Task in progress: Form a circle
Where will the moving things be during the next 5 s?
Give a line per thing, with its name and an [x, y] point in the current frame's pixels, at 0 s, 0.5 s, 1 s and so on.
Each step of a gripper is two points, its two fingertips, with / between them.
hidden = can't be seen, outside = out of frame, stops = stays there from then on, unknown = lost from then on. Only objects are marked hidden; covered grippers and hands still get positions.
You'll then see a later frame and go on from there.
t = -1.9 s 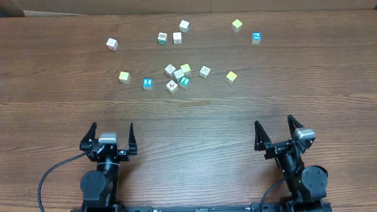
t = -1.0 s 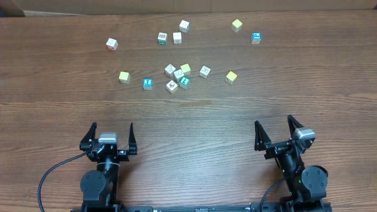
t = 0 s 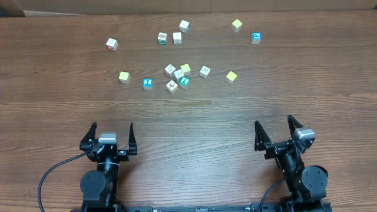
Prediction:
robot's right gripper: [259, 123]/[289, 117] [259, 123]/[289, 117] [259, 123]/[289, 117] [259, 123]/[289, 117] [259, 123]/[289, 117] [259, 123]/[289, 117] [264, 125]/[295, 117] [279, 103]/[317, 96] [253, 39]/[287, 37] [217, 33]/[241, 34] [180, 64]/[189, 63]

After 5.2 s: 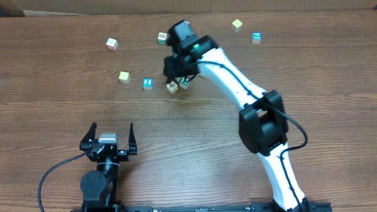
white patterned block: [178, 75] hidden hidden hidden hidden hidden [227, 111] [221, 118] stops
robot's right gripper: [170, 74]/[181, 71] [173, 77]/[187, 72] [179, 79]/[190, 75] [180, 77]/[185, 76] [192, 72]/[197, 70] [234, 80]/[240, 80] [228, 113]/[234, 113] [218, 123]/[232, 123] [211, 114]/[233, 114] [222, 113]/[230, 113] [217, 125]/[230, 125]

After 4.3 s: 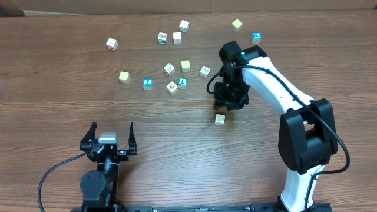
robot's right gripper: [219, 110]/[230, 111] [216, 123]/[229, 122] [220, 125]/[227, 126] [220, 123]/[227, 123] [219, 123]/[230, 123] [214, 117]/[231, 117] [212, 96]/[238, 96] [249, 91]/[275, 98] [286, 93]/[311, 106] [305, 92]/[328, 108] [305, 90]/[328, 107]

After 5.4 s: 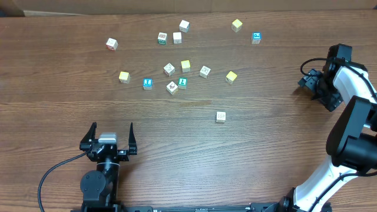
white block with brown picture: [172, 88] [172, 88] [172, 88] [172, 88] [172, 88] [172, 88] [172, 88] hidden hidden hidden [162, 88]
robot's left gripper: [92, 125]/[126, 124] [84, 118]/[120, 116] [58, 106]/[105, 106] [86, 26]/[128, 32] [140, 44]/[150, 42] [154, 60]/[154, 60] [154, 62]/[154, 62] [180, 86]/[180, 86] [188, 93]/[188, 93] [181, 90]/[181, 90] [159, 79]/[163, 78]

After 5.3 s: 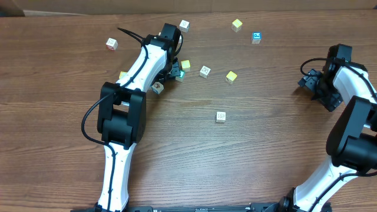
green letter block: [180, 75] [194, 74] [204, 73] [206, 73] stops
white block with line drawing: [205, 72] [208, 71] [212, 71] [215, 71] stops
robot's left gripper: [162, 78]/[167, 77] [178, 76]/[185, 75] [187, 75]/[200, 73] [180, 71]/[196, 69] [179, 64]/[194, 63] [181, 59]/[194, 57] [181, 58]/[192, 57] stops

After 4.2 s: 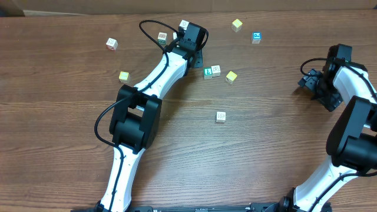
yellow-topped block: hidden hidden hidden hidden [190, 92] [201, 100] [208, 102] [210, 109] stops
robot's left gripper: [182, 57]/[191, 56] [183, 58]/[190, 57] [182, 59]/[187, 58] [173, 64]/[179, 63] [189, 88]/[193, 88] [197, 92]/[202, 93] [206, 95]/[210, 96] [205, 99]/[216, 101] [204, 99]/[217, 102] [204, 99]/[212, 100] [199, 102]/[217, 102]

